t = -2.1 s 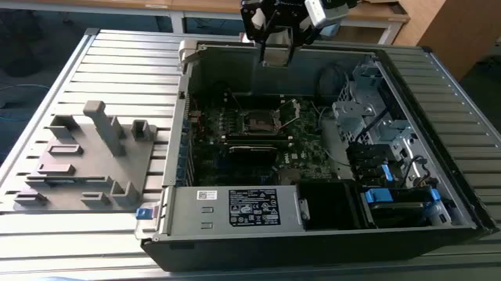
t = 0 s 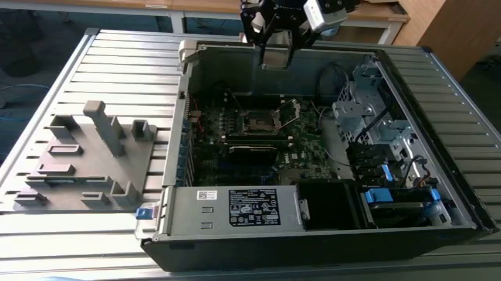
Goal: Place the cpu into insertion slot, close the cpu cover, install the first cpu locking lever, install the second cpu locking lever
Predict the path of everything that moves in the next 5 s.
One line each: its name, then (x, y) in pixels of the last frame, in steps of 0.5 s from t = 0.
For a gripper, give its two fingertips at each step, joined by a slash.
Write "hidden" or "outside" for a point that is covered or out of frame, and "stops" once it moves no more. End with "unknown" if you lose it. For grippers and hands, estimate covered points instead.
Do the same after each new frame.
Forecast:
silver square CPU: (275, 60) (274, 62) (273, 65) (272, 67) (272, 69) stops
gripper: (285, 66)/(262, 65) (285, 68)/(262, 68) (284, 69)/(262, 69) (284, 72)/(261, 71) (282, 74)/(260, 74) stops

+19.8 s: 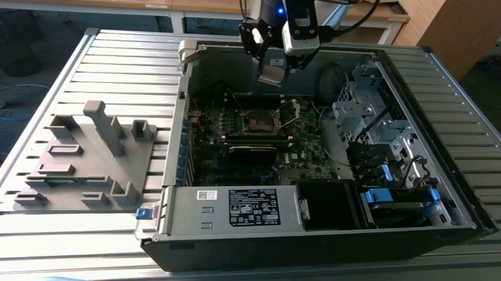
silver square CPU: (272, 76) (272, 76) (272, 76) (272, 76) (272, 76) (272, 77) (272, 79) (271, 82) (271, 84) stops
gripper: (284, 82)/(263, 77) (284, 82)/(263, 77) (284, 82)/(263, 77) (284, 82)/(263, 77) (284, 82)/(263, 77) (284, 83)/(263, 77) (283, 85)/(262, 80) (283, 88)/(262, 83) (283, 91)/(263, 85) stops

